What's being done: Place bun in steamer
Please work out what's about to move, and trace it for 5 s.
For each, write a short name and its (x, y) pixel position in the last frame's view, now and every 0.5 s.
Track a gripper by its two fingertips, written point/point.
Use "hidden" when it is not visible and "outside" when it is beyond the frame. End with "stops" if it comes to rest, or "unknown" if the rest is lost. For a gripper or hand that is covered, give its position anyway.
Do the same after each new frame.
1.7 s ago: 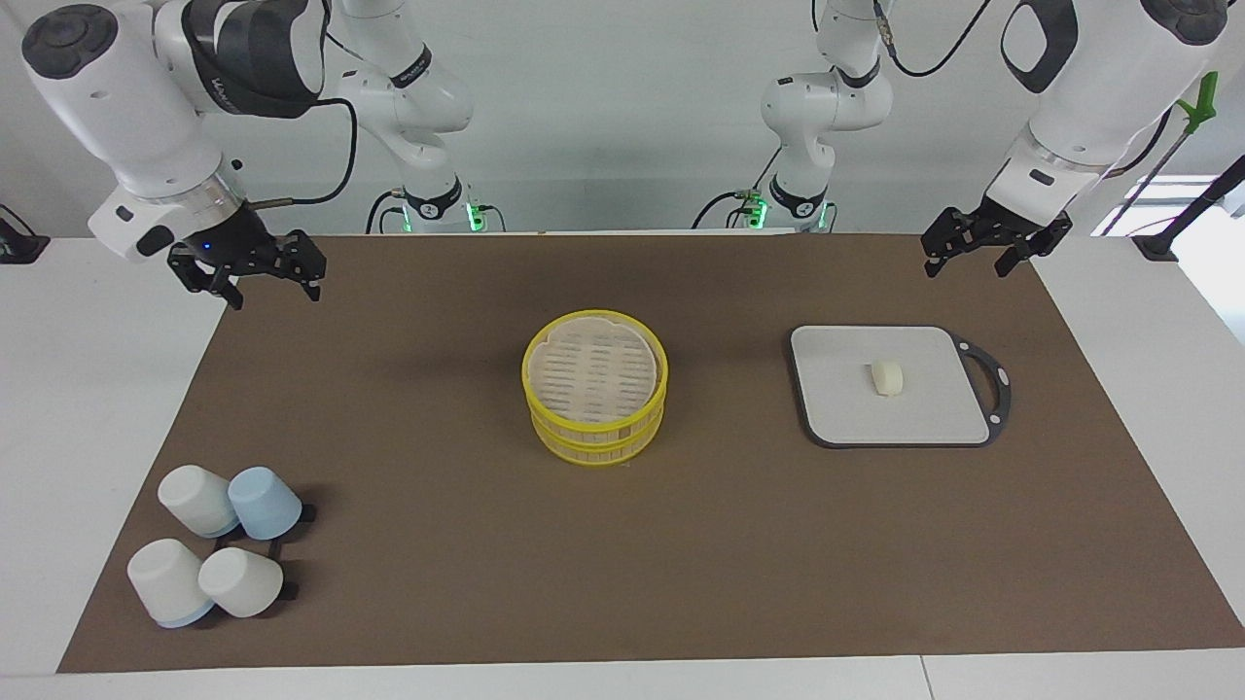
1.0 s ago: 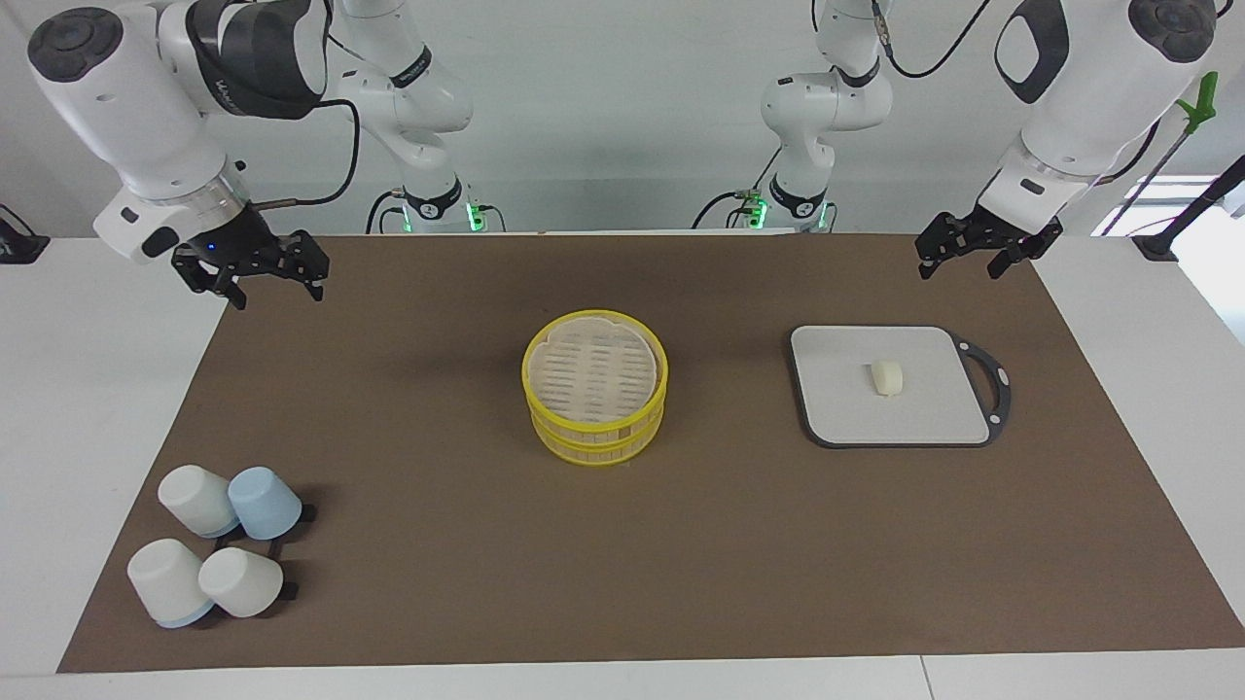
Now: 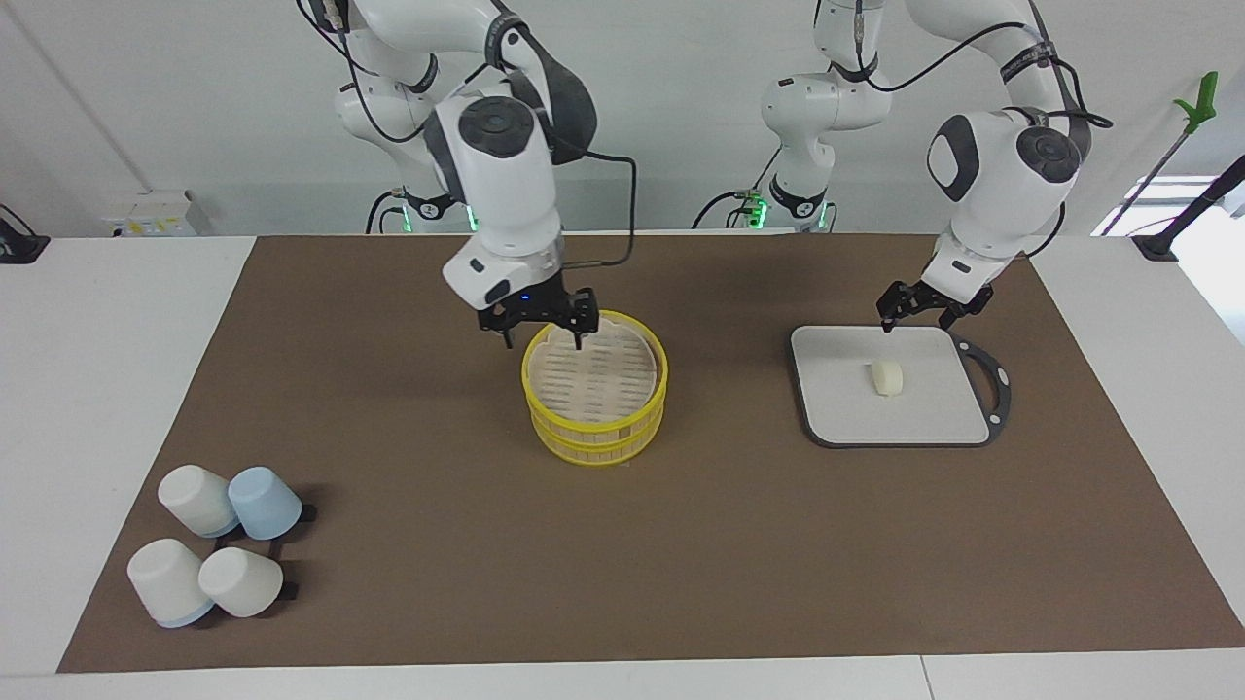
yellow-rimmed steamer lid: (595, 377) (595, 377) (595, 377) (589, 375) (579, 370) (389, 411) (298, 423) (264, 427) (264, 425) (267, 423) (304, 419)
small white bun: (887, 377) (887, 377) (887, 377) (886, 378) (883, 379) (885, 380) (794, 383) (658, 389) (619, 397) (609, 397) (604, 395)
robot's left gripper: (889, 337)/(942, 335) (881, 370)/(931, 368) (871, 374)/(920, 372) (862, 378)/(906, 377) (870, 381)/(890, 381) (867, 383)/(887, 381) (752, 379)/(773, 373) (630, 394)/(652, 388) (594, 401)/(615, 395) (588, 400)/(611, 393) (578, 405)/(626, 389)
robot's right gripper: (556, 341)/(617, 343) (611, 354)/(668, 358) (633, 363)/(685, 365) (650, 369)/(667, 370) (624, 369)/(631, 369) (428, 394)/(436, 394) (345, 408)/(353, 408) stops

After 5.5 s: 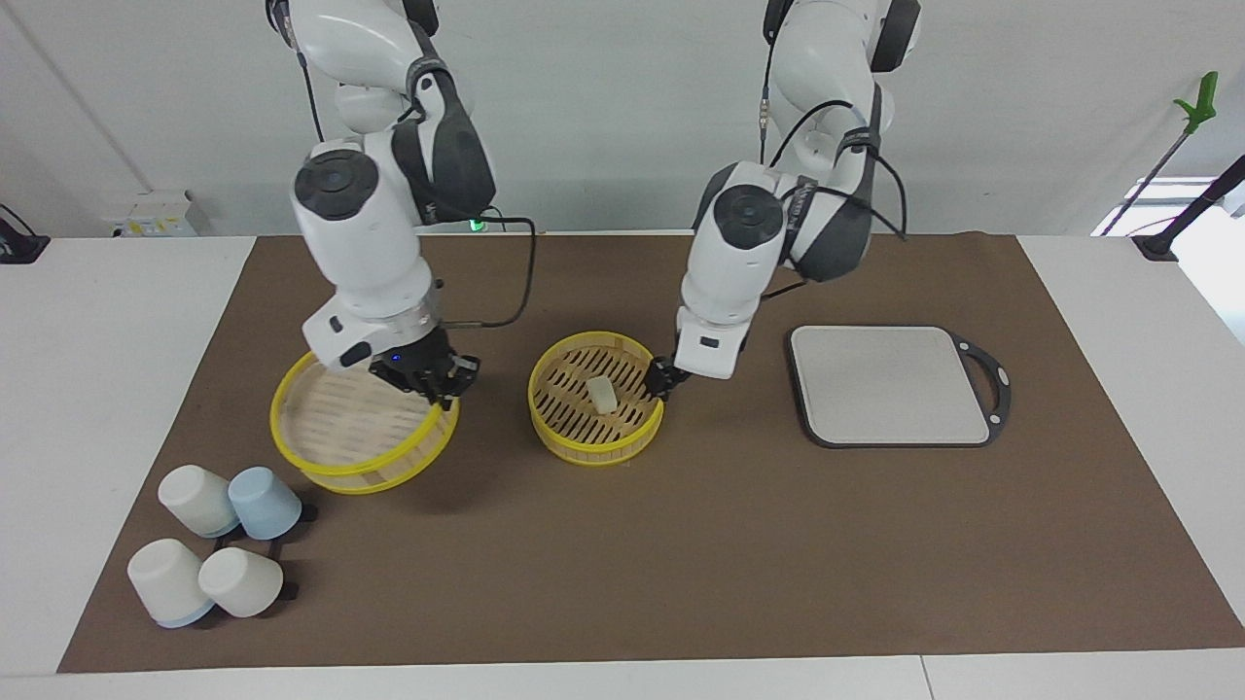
yellow-rimmed steamer lid: (364, 414) (540, 382) (591, 382) stops
robot's left gripper: (661, 399)/(709, 373) (804, 382)/(853, 356) (918, 323)/(973, 310) (942, 281)/(1001, 274) (925, 275)/(984, 269) (924, 271)/(983, 267) (924, 274)/(986, 275) stops
robot's right gripper: (438, 405)/(446, 405) (633, 381)/(640, 383) (660, 390)/(666, 390) (670, 385)/(675, 386) (668, 389)/(674, 389) (661, 390)/(667, 390) (658, 385)/(663, 386) (662, 379)/(668, 380) (661, 378)/(671, 380) (586, 378)/(642, 383) (372, 350)/(444, 341)

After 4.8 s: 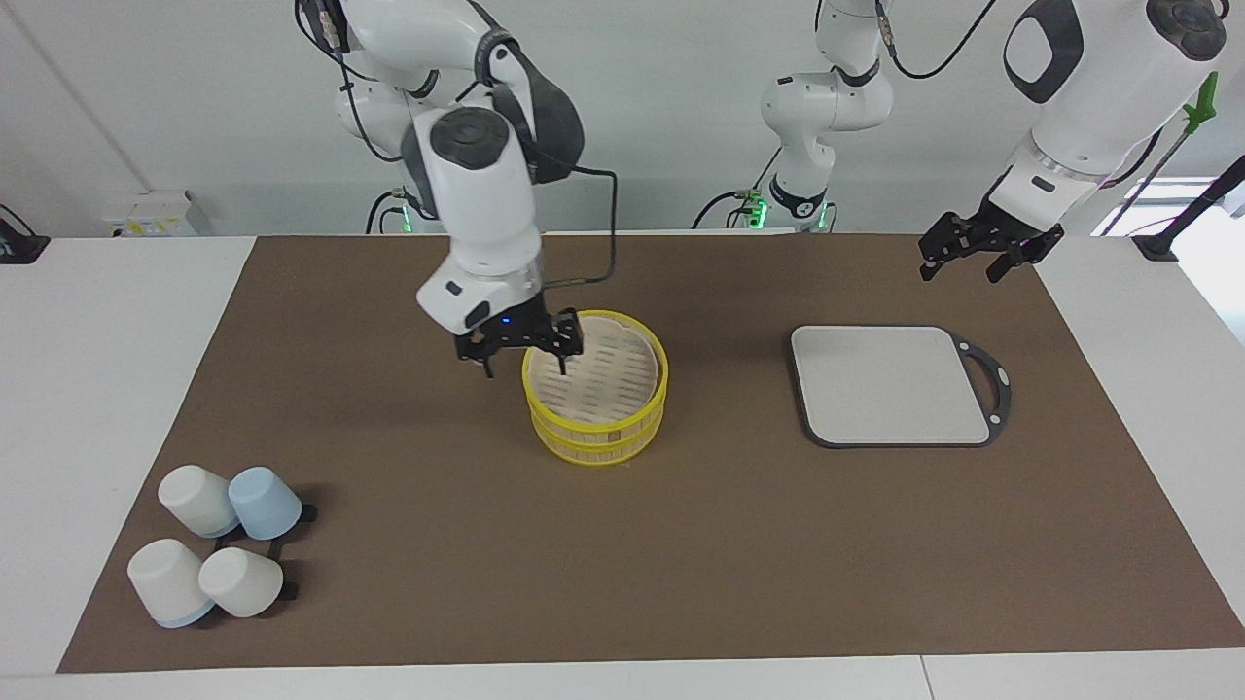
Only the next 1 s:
robot's right gripper: (439, 366)/(509, 359) (290, 315)/(362, 310) (261, 299)/(332, 298)

